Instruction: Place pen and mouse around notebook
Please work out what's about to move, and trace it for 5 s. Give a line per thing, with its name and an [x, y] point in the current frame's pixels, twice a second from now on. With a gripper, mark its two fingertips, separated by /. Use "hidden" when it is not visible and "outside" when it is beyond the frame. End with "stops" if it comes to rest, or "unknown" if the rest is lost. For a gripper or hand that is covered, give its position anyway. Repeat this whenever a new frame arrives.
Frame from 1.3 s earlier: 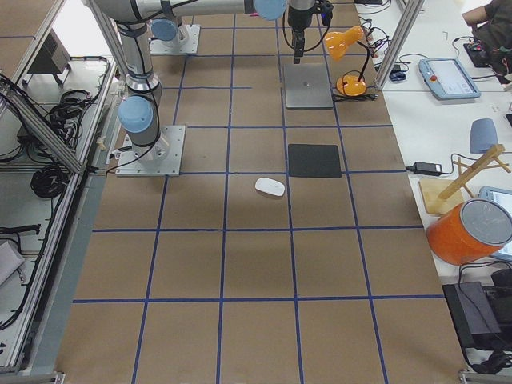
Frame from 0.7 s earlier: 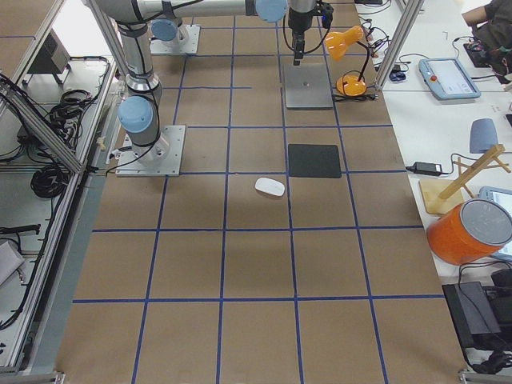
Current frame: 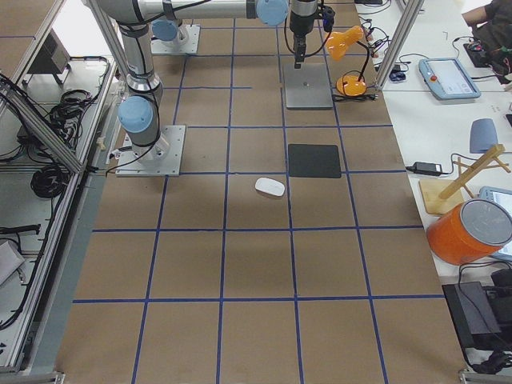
white computer mouse: [270, 186] [270, 186] [270, 186] [270, 186] [270, 186] [270, 186] [270, 186] [272, 186] [283, 177] [304, 157] [312, 155]
pink pen: hidden hidden hidden [260, 14] [260, 14] [260, 12] [260, 13] [265, 24] [266, 41] [262, 64] [259, 78]
left gripper: outside outside outside [262, 16]/[262, 11] [262, 16]/[262, 12] [262, 15]/[262, 11] [262, 15]/[263, 11] [268, 26]/[266, 22] [269, 41]/[265, 38] [265, 61]/[262, 60] [262, 76]/[258, 76]
right gripper: [298, 68]/[298, 60] [296, 87]/[297, 78] [290, 122]/[292, 112] [279, 179]/[281, 167] [273, 189]/[277, 177] [271, 194]/[275, 181] [270, 196]/[274, 183] [272, 195]/[276, 182] [285, 185]/[287, 172] [308, 165]/[309, 153] [316, 162]/[316, 149]

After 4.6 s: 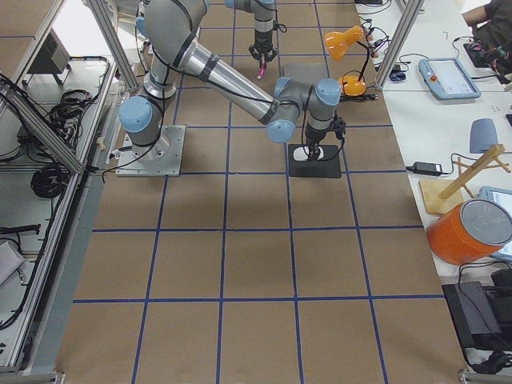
pink pen: [262, 69] [259, 80] [258, 83] [257, 86] stops
left gripper: [265, 65]/[261, 64] [262, 79]/[257, 78] [266, 73]/[258, 70] [271, 64]/[260, 58] [274, 58]/[261, 51] outside outside outside outside outside outside
right gripper: [312, 161]/[313, 149] [317, 162]/[317, 150] [319, 154]/[319, 142] [321, 145]/[321, 133] [312, 121]/[313, 110] [288, 74]/[289, 65] [282, 60]/[284, 52] [284, 60]/[285, 52] stops

